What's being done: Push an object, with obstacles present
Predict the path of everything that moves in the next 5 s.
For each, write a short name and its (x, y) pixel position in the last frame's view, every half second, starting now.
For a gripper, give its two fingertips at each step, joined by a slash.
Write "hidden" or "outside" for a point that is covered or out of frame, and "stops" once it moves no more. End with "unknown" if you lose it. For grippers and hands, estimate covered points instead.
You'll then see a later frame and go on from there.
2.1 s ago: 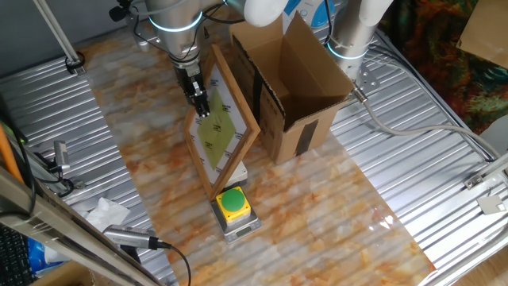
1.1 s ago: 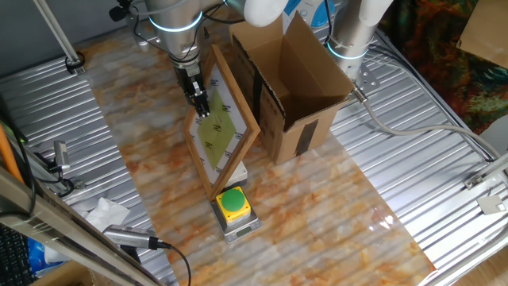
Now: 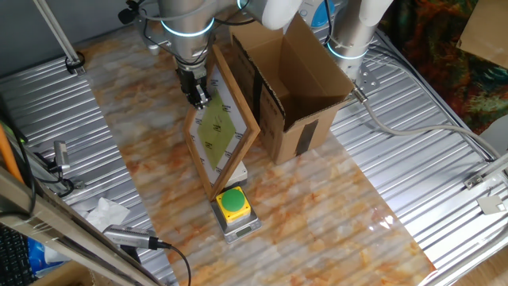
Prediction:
gripper: (196, 108)/(192, 102) (194, 105)/(194, 105) (190, 96)/(190, 96) (181, 82)/(181, 82) (181, 71)/(181, 71) (185, 62)/(185, 62) (194, 60)/(194, 60) (198, 61)/(198, 61) (206, 61)/(206, 61) stops

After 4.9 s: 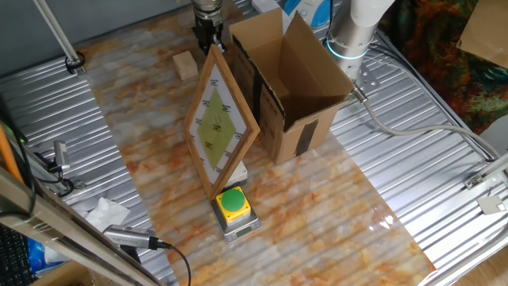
gripper: (209, 62)/(209, 62) (210, 62)/(210, 62) (211, 61)/(211, 61) (210, 62)/(210, 62) (209, 62)/(209, 62) (210, 62)/(210, 62) (210, 62)/(210, 62) (210, 62)/(210, 62) (211, 62)/(211, 62) (210, 56)/(210, 56) (212, 51)/(212, 51)

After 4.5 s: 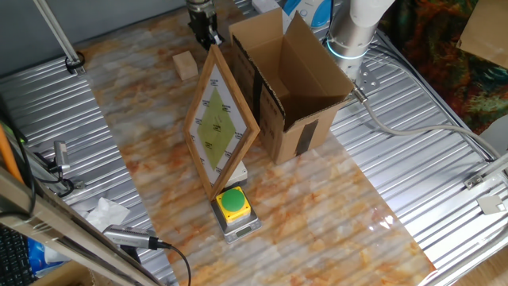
gripper: (210, 56)/(210, 56) (212, 51)/(212, 51) (212, 43)/(212, 43) (216, 33)/(216, 33) (220, 25)/(220, 25) stops

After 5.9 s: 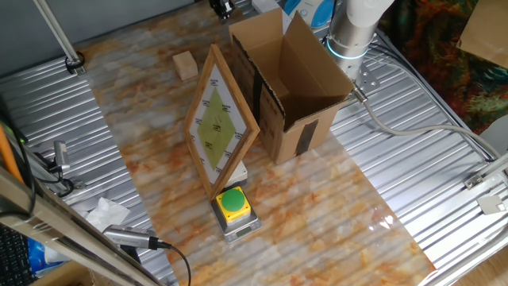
gripper: (222, 24)/(222, 24) (222, 24)/(222, 24) (218, 28)/(218, 28) (215, 33)/(215, 33) (212, 38)/(212, 38) (211, 40)/(211, 40) (208, 45)/(208, 45) (206, 47)/(206, 47) (205, 50)/(205, 50) (203, 52)/(203, 52) (201, 55)/(201, 55)

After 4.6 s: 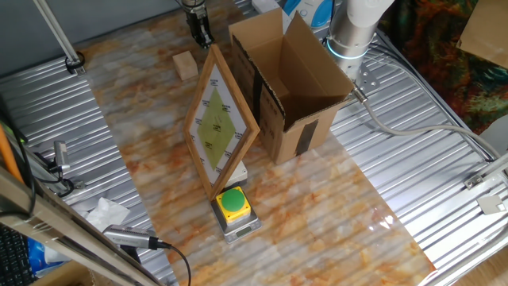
small wooden block: (185, 66) (185, 66) (185, 66) (185, 66) (182, 67) (178, 69) (175, 70) stops
gripper: (203, 52)/(203, 52) (201, 55)/(201, 55) (198, 57)/(198, 57) (194, 59)/(194, 59) (190, 59)/(190, 59) (187, 61)/(187, 61) (184, 63)/(184, 63) stops

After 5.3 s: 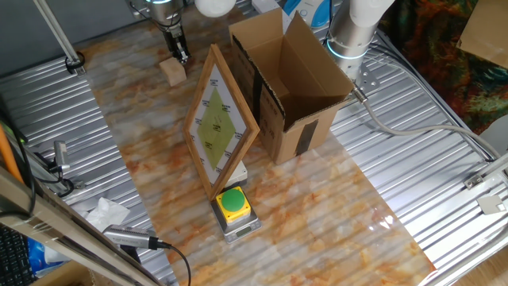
small wooden block: (172, 71) (172, 71) (172, 71) (172, 72) (170, 73) (164, 76) (158, 79) (153, 81) (146, 84) (142, 86) (140, 87)
gripper: (182, 65)/(182, 65) (182, 64)/(182, 64) (181, 65)/(181, 65) (181, 65)/(181, 65) (178, 69)/(178, 69) (175, 71)/(175, 71) (166, 73)/(166, 73) (160, 77)/(160, 77) (154, 81)/(154, 81) (150, 84)/(150, 84) (151, 84)/(151, 84)

